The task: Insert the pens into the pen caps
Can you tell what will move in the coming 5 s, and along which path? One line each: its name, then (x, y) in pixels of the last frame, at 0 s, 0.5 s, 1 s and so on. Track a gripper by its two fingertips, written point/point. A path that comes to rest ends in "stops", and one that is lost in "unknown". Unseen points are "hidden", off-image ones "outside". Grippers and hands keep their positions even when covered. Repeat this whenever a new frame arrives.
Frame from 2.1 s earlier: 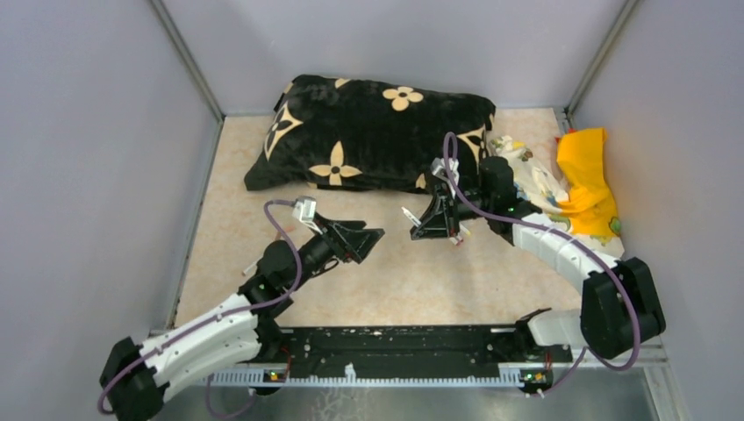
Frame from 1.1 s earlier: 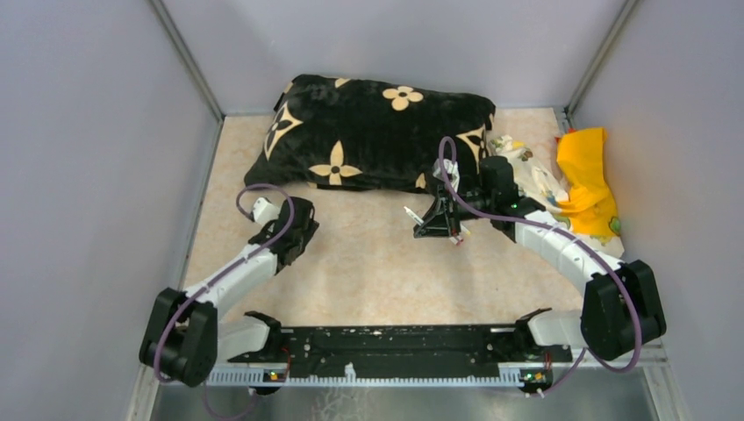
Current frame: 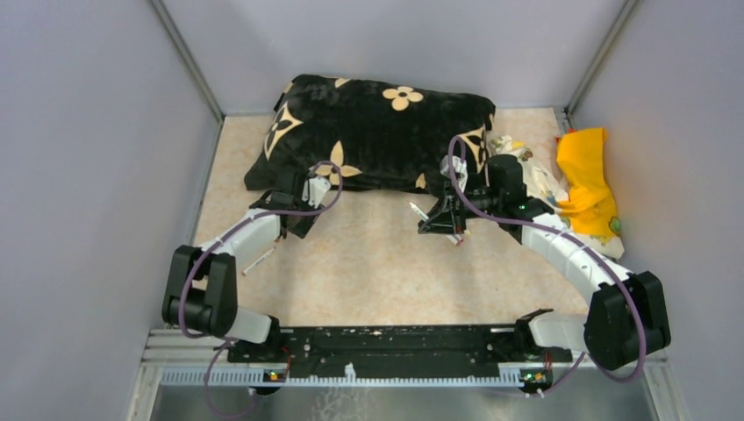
robot's left gripper: (290, 217)/(304, 228) (287, 223)/(296, 229) (291, 225)/(295, 228) (300, 224)/(304, 225) (295, 210)/(311, 209) (282, 204)/(312, 201) (289, 231)/(307, 229) (296, 236)/(304, 235) stops

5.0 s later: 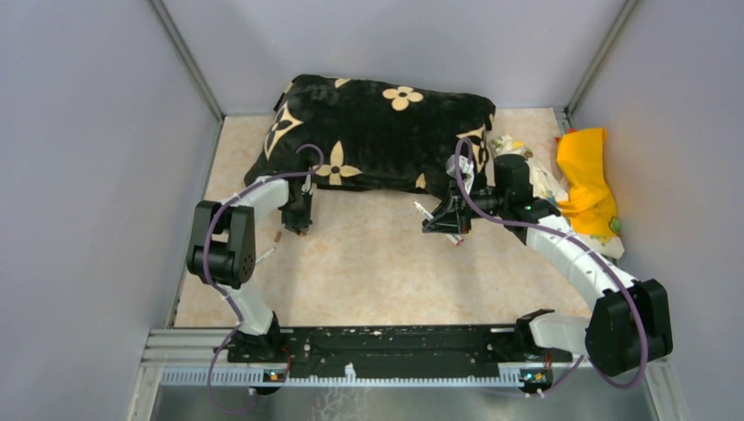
white pen: (431, 219) (432, 220) (433, 226) (427, 230) stops
salmon pink pen cap: (303, 234) (302, 231) hidden (380, 205) (389, 202) (393, 202) (395, 204) (398, 206) (402, 206) (406, 209) (406, 212)
robot's left gripper: (300, 232)/(305, 232) (306, 234)/(306, 234) (358, 221)/(358, 221) (382, 205)/(382, 205) (392, 204)/(392, 204) (395, 204)/(395, 204) (397, 205)/(397, 205) (400, 207)/(400, 207) (406, 208)/(406, 208) (408, 211)/(409, 211) (407, 222)/(416, 227)
robot's right gripper: (423, 226)/(423, 225) (423, 227)/(422, 225) (423, 234)/(423, 233) (416, 239)/(416, 238) stops

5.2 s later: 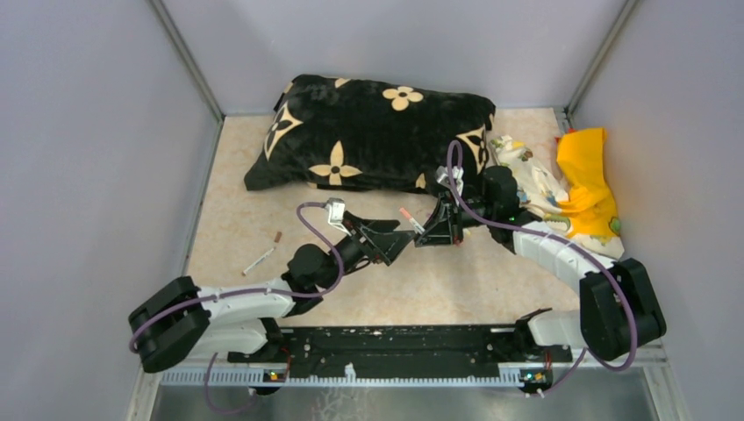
white pen: (424, 233) (425, 235) (427, 237) (427, 237) (428, 237) (434, 237) (440, 237) (443, 238) (443, 245) stops
salmon pink pen cap: (406, 214) (407, 216) (409, 219) (410, 220) (413, 219) (419, 220) (425, 219) (429, 220) (428, 228) (428, 234) hidden
robot's left gripper: (398, 221)/(414, 233) (384, 197)/(399, 209) (404, 207)/(412, 216) (412, 212)/(415, 216) (416, 216)/(417, 217) (423, 216)/(424, 216) (429, 217)/(429, 218) (433, 221)/(434, 221) (436, 229)/(437, 229) (435, 234)/(436, 235) (442, 230)/(442, 231)
robot's right gripper: (414, 241)/(414, 241) (416, 247)/(415, 246) (416, 246)/(415, 245) (416, 246)/(416, 245) (416, 247)/(416, 246) (424, 243)/(423, 242) (428, 241)/(428, 241) (432, 244)/(432, 244) (433, 254)/(433, 253) stops

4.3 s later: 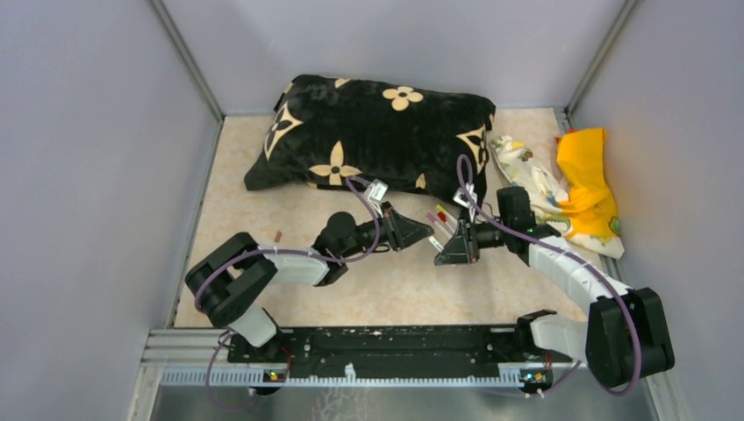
white pen: (443, 250) (446, 245) (449, 240) (445, 259) (453, 254) (448, 250) (443, 245) (440, 236) (439, 228) (440, 223) (440, 220)
salmon pink pen cap: (428, 234) hidden hidden hidden hidden hidden hidden hidden (422, 216) (424, 209) (425, 204)
robot's left gripper: (435, 234)/(435, 235) (438, 229)/(438, 230) (451, 229)/(452, 230) (436, 253)/(437, 254) (443, 244)/(444, 245) (435, 242)/(436, 243) (426, 232)/(434, 238) (423, 234)/(434, 246) (412, 244)/(424, 257) (439, 240)/(449, 254) (453, 230)/(457, 236)
robot's right gripper: (433, 257)/(434, 256) (433, 254)/(433, 253) (434, 253)/(434, 252) (434, 262)/(434, 260) (433, 251)/(433, 249) (428, 251)/(428, 249) (425, 246)/(425, 245) (422, 235)/(422, 233) (421, 224)/(421, 222) (424, 218)/(424, 216) (425, 216)/(425, 214)

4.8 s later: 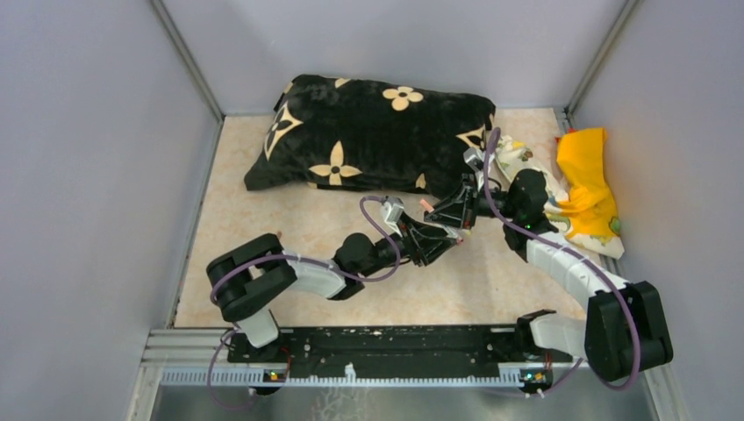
robot's left gripper: (449, 231)/(456, 240) (454, 231)/(454, 231) (450, 229)/(450, 229) (449, 228)/(449, 228) (449, 230)/(452, 235) (452, 231)/(454, 234) (454, 229)/(454, 229) (454, 226)/(454, 226) (453, 226)/(456, 232) (417, 234)/(425, 261) (407, 195)/(420, 213)
robot's right gripper: (424, 215)/(424, 214) (425, 216)/(425, 214) (425, 220)/(425, 214) (424, 217)/(424, 216) (426, 214)/(426, 213) (427, 211)/(427, 210) (427, 211)/(427, 210) (427, 214)/(427, 209) (427, 215)/(427, 214) (428, 225)/(428, 223) (429, 232)/(428, 231)

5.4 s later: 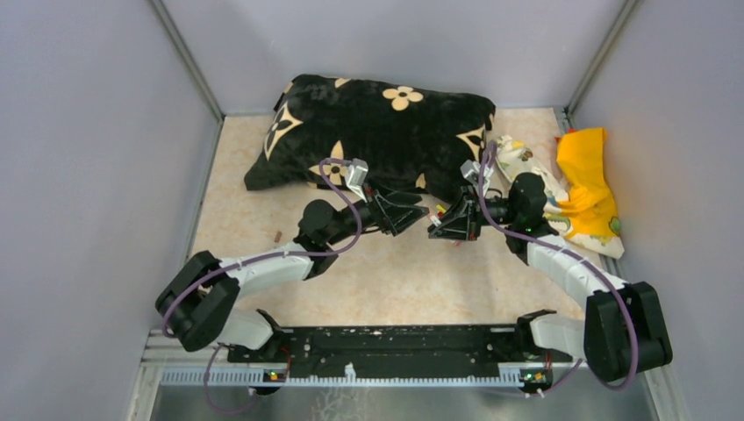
white pen: (442, 227) (442, 226) (442, 224) (446, 220) (448, 216) (450, 220) (452, 226) stops
salmon pink pen cap: (427, 212) (427, 210) (427, 208) (433, 202) (438, 196) (442, 201) (447, 206) (448, 212) (445, 212) stops
robot's left gripper: (421, 197)/(428, 209) (430, 208)/(430, 210) (433, 208)/(433, 208) (436, 205)/(436, 206) (442, 199)/(442, 199) (446, 208)/(447, 208) (453, 208)/(453, 209) (448, 219)/(448, 219) (451, 213)/(452, 213) (447, 220)/(447, 220) (447, 218)/(447, 218)
robot's right gripper: (428, 232)/(428, 231) (428, 233)/(428, 232) (429, 229)/(428, 228) (433, 225)/(433, 224) (434, 221)/(434, 220) (437, 228)/(437, 227) (439, 229)/(439, 228) (438, 236)/(438, 236) (440, 230)/(440, 229) (444, 234)/(445, 233) (445, 233)/(445, 233)

